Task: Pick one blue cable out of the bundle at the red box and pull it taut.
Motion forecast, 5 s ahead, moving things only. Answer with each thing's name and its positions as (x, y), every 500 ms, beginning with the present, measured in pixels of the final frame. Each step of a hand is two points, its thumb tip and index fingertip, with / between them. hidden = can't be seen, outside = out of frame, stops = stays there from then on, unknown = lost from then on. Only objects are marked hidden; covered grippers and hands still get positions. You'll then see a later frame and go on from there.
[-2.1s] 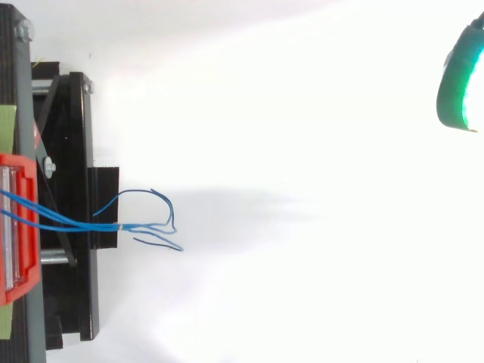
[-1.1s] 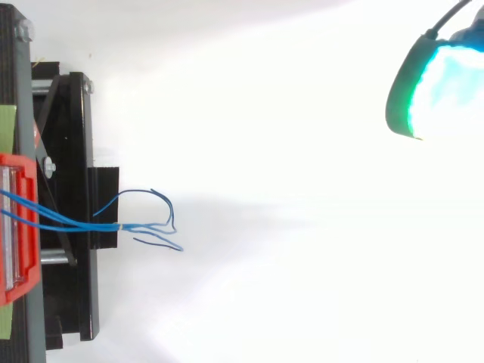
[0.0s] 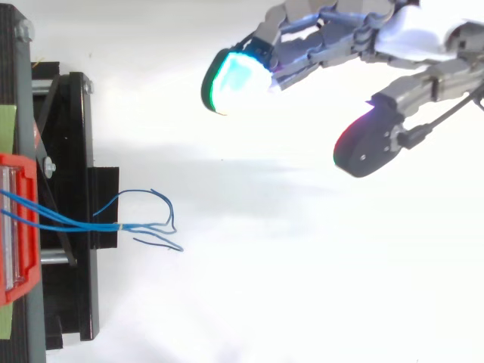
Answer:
five-fingered robot hand: (343, 168)/(222, 110) (251, 216)/(157, 169) (172, 271)/(88, 230) (170, 274)/(100, 238) (167, 262)/(109, 229) (165, 256)/(109, 223) (162, 262)/(110, 229) (160, 257)/(113, 228) (157, 253)/(117, 228) (153, 250)/(113, 222) (148, 251)/(106, 221)

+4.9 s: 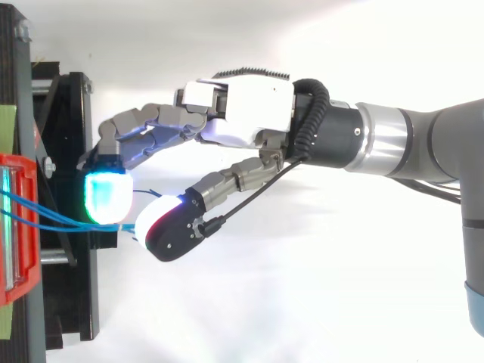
blue cable: (108, 215) (108, 215) (108, 215) (108, 215) (109, 214) (112, 214) (108, 215) (107, 215) (109, 215) (115, 217) (124, 211)
blue cable: (105, 220) (105, 220) (105, 220) (105, 220) (106, 220) (109, 220) (105, 221) (104, 220) (106, 220) (112, 221) (121, 216)
blue cable with pale tag: (105, 231) (105, 231) (105, 231) (105, 231) (106, 230) (108, 229) (105, 231) (105, 231) (107, 231) (115, 231) (124, 225)
five-fingered robot hand: (149, 249)/(107, 219) (144, 262)/(102, 230) (142, 272)/(101, 239) (140, 282)/(99, 248) (134, 279)/(95, 255) (126, 270)/(92, 251) (129, 264)/(88, 239) (126, 259)/(93, 242) (125, 256)/(97, 244) (124, 257)/(98, 245) (132, 252)/(108, 240)

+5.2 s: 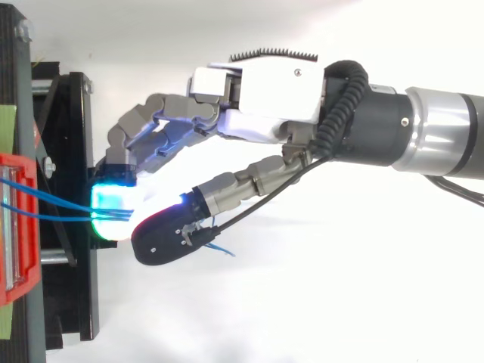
blue cable: (128, 208) (133, 209) (140, 210) (144, 209) (143, 210) (141, 213) (141, 213) (141, 213) (140, 214) (141, 213) (143, 211)
blue cable: (125, 213) (130, 214) (137, 215) (140, 214) (139, 216) (138, 218) (138, 218) (138, 218) (137, 219) (138, 217) (140, 216)
blue cable with pale tag: (128, 222) (132, 225) (140, 225) (145, 224) (144, 226) (145, 229) (141, 229) stops
five-fingered robot hand: (137, 248)/(113, 236) (145, 261)/(117, 237) (151, 271)/(123, 241) (146, 267)/(129, 243) (148, 270)/(128, 244) (157, 284)/(126, 244) (156, 282)/(128, 244) (156, 281)/(130, 244) (158, 286)/(129, 245) (148, 274)/(131, 245) (149, 276)/(134, 244)

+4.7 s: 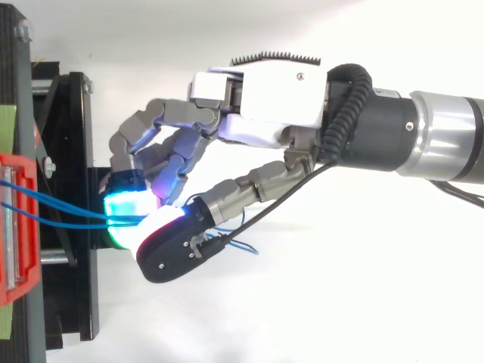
blue cable: (142, 212) (144, 210) (141, 213) (144, 211) (145, 210) (147, 211) (159, 200) (152, 200) (149, 200) (145, 200) (142, 201)
blue cable: (139, 216) (141, 216) (138, 218) (141, 216) (142, 215) (143, 218) (153, 212) (148, 214) (144, 212) (141, 210) (139, 209)
blue cable with pale tag: (141, 228) (138, 227) (140, 228) (142, 228) (141, 227) (138, 233) (143, 235) (137, 235) (136, 235) (135, 234) (126, 238)
five-fingered robot hand: (142, 267)/(132, 244) (154, 281)/(135, 244) (147, 271)/(131, 245) (143, 268)/(134, 244) (147, 275)/(140, 243) (160, 289)/(133, 247) (159, 288)/(127, 248) (149, 273)/(125, 247) (144, 267)/(123, 246) (139, 262)/(122, 244) (137, 258)/(122, 244)

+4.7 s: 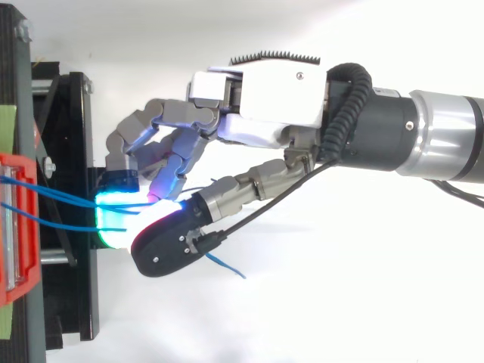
blue cable: (144, 200) (141, 201) (139, 202) (136, 198) (134, 191) (132, 184) (134, 186) stops
blue cable: (140, 209) (138, 209) (135, 209) (133, 205) (131, 197) (127, 189) (130, 194) (134, 203) (132, 199) (134, 199) (132, 196)
blue cable with pale tag: (135, 234) (120, 241) (106, 248) (102, 248) (103, 242) (102, 241) (104, 239) (103, 240) (102, 240) (102, 236) (103, 235)
five-fingered robot hand: (137, 259)/(121, 244) (137, 257)/(122, 245) (137, 255)/(123, 246) (136, 250)/(121, 241) (133, 240)/(117, 230) (126, 224)/(116, 215) (128, 231)/(118, 217) (137, 247)/(119, 219) (134, 244)/(120, 220) (135, 249)/(120, 222) (138, 244)/(120, 224)

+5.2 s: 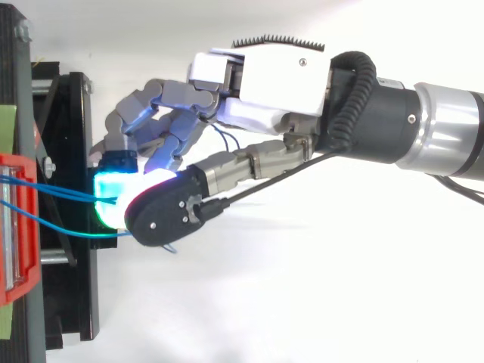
blue cable: (133, 188) (136, 190) (135, 192) (136, 192) (140, 190) (142, 191) (138, 191) (142, 187) (140, 182) (141, 181) (144, 180)
blue cable: (130, 194) (132, 197) (133, 201) (132, 199) (132, 200) (130, 218) (128, 207) (129, 206) (131, 200) (128, 194) (128, 200)
five-fingered robot hand: (130, 230)/(119, 225) (129, 241)/(124, 223) (145, 263)/(123, 225) (141, 258)/(123, 225) (130, 244)/(124, 225) (146, 264)/(124, 225) (131, 247)/(123, 225) (139, 253)/(124, 223) (139, 223)/(135, 212) (141, 214)/(144, 206) (157, 236)/(147, 204)

